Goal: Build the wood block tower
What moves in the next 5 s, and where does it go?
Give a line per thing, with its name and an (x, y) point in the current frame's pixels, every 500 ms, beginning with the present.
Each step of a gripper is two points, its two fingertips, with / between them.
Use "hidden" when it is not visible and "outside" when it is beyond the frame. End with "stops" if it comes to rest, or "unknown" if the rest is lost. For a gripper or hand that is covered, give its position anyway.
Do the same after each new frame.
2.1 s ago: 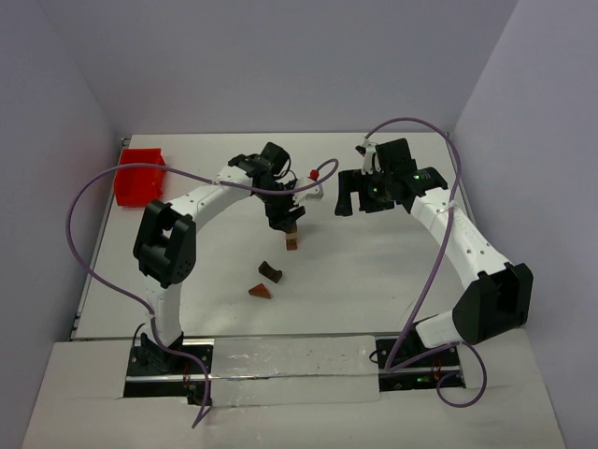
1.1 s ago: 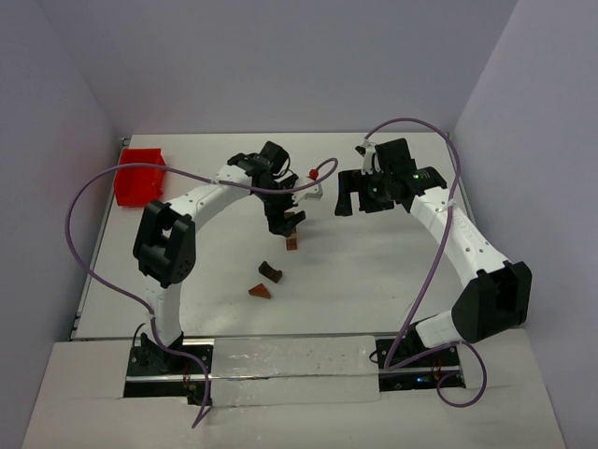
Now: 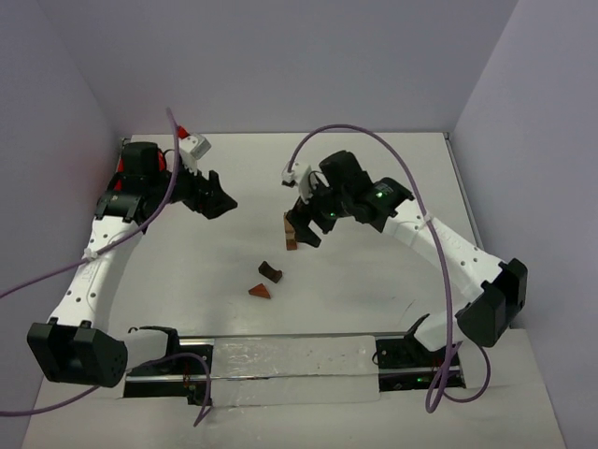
dark brown arch block: (270, 272) (270, 272) (270, 272) (266, 247) (262, 217) (258, 193) (256, 186) (254, 178) (253, 175) (254, 176) (259, 192)
robot's left gripper: (216, 187)/(236, 201) (182, 174)/(205, 177) (179, 175)/(201, 176) (178, 175)/(201, 176) (179, 179)/(200, 183) (211, 197)/(215, 203) (230, 175)/(232, 177) (241, 177)/(245, 175) (248, 177)/(251, 176) (253, 180)/(254, 179) (256, 195)/(263, 191)
robot's right gripper: (295, 239)/(309, 212) (269, 264)/(279, 249) (258, 268)/(267, 255) (258, 275)/(267, 262) (252, 278)/(258, 271) (252, 159)/(256, 158) (249, 164)/(249, 169) (250, 163)/(250, 168) (251, 159)/(250, 165) (253, 158)/(252, 166) (312, 142)/(331, 154)

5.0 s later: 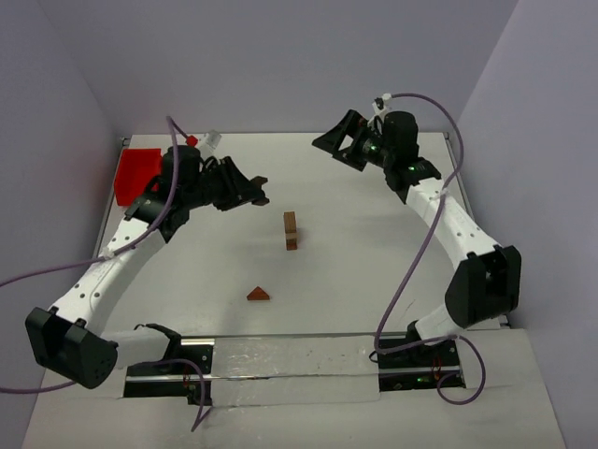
dark brown arch block: (259, 191) (266, 203) (280, 213) (288, 214) (287, 212) (288, 215) (289, 210) (281, 212) (266, 212) (254, 220) (253, 228)
robot's left gripper: (256, 195)/(263, 192) (265, 208)/(274, 205) (278, 221)/(288, 220) (284, 220)/(294, 219) (282, 219)/(292, 219) (283, 223)/(293, 223) (285, 214)/(295, 214) (277, 217)/(287, 216) (261, 216)/(270, 214) (248, 223)/(257, 220) (250, 234)/(259, 231)
robot's right gripper: (312, 142)/(331, 154) (339, 151)/(368, 154) (344, 155)/(374, 158) (344, 156)/(374, 158) (338, 164)/(368, 162) (337, 173)/(365, 168) (337, 178)/(365, 173) (339, 178)/(368, 173) (340, 177)/(370, 173) stops

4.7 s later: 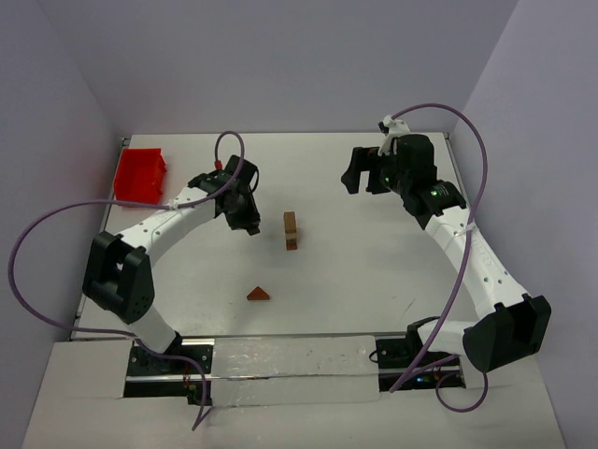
dark brown arch block: (252, 224) (254, 231) (254, 237) stops
robot's left gripper: (247, 227)/(256, 224) (250, 236)/(259, 233) (251, 240)/(260, 238) (247, 246)/(262, 243) (235, 216)/(263, 209) (169, 192)/(190, 184) (178, 200)/(190, 195) (178, 199)/(188, 195) (175, 200)/(183, 194) stops
robot's right gripper: (342, 178)/(372, 174) (342, 178)/(372, 175) (338, 181)/(366, 176) (334, 185)/(362, 178) (327, 177)/(350, 158) (269, 213)/(274, 183) (264, 237)/(261, 210) (257, 246)/(252, 220) (258, 248)/(253, 222) (258, 252)/(253, 227) (257, 251)/(253, 228)

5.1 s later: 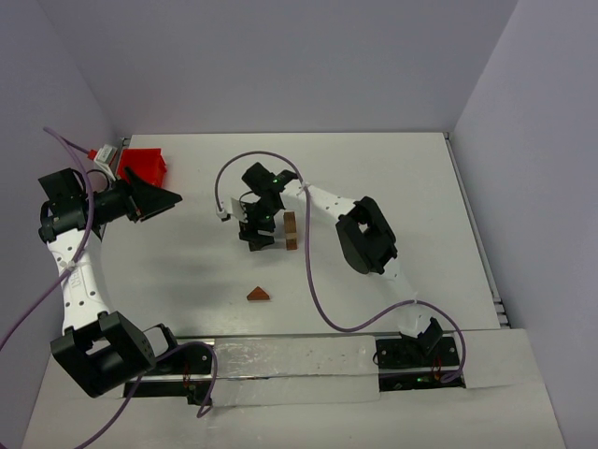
dark brown arch block: (254, 239) (261, 221) (272, 208) (293, 215) stops
robot's left gripper: (173, 202)/(180, 195) (171, 203)/(180, 196) (174, 202)/(188, 197) (175, 195)/(191, 192) stops
robot's right gripper: (257, 250)/(253, 229) (256, 247)/(254, 229) (277, 213)/(275, 190) (296, 225)/(294, 205) stops

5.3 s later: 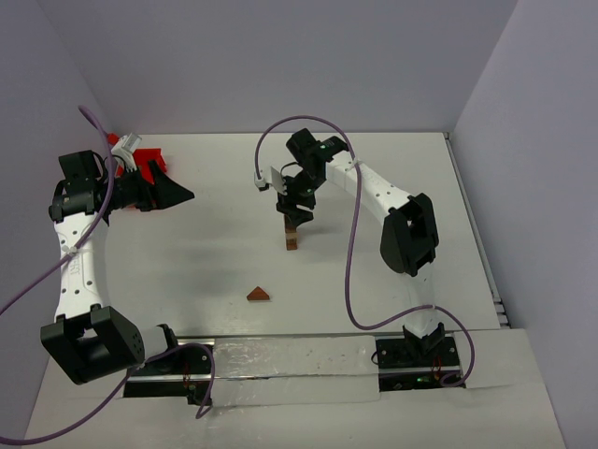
robot's right gripper: (293, 226)/(291, 207) (293, 227)/(291, 209) (293, 228)/(291, 210) (293, 228)/(290, 210) (293, 232)/(290, 206) (289, 226)/(287, 199) (279, 191)/(291, 162) (319, 195)/(335, 189) (312, 203)/(328, 199) (302, 207)/(322, 202) (298, 210)/(321, 205)

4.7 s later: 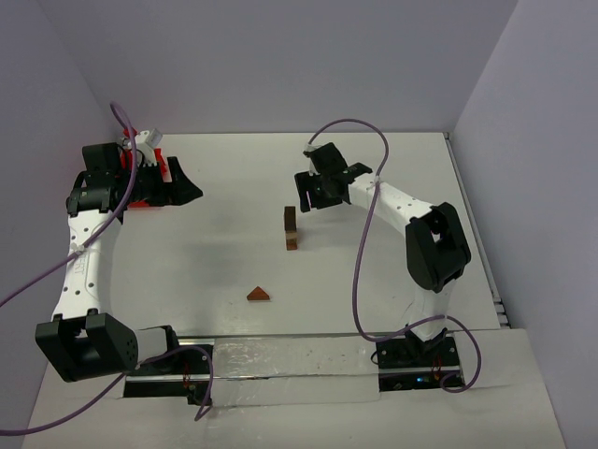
robot's left gripper: (178, 192)/(202, 192) (178, 192)/(202, 192) (178, 192)/(202, 192) (178, 192)/(202, 192) (180, 193)/(203, 194) (245, 263)/(254, 287) (255, 272)/(258, 297) (257, 283)/(256, 307) (259, 283)/(258, 306) (260, 285)/(259, 303) (259, 289)/(259, 299)
robot's right gripper: (301, 210)/(321, 205) (298, 210)/(320, 204) (296, 210)/(319, 204) (295, 210)/(319, 204) (301, 202)/(326, 196) (339, 183)/(370, 174) (347, 191)/(379, 183) (346, 192)/(378, 184) (344, 193)/(375, 186) stops

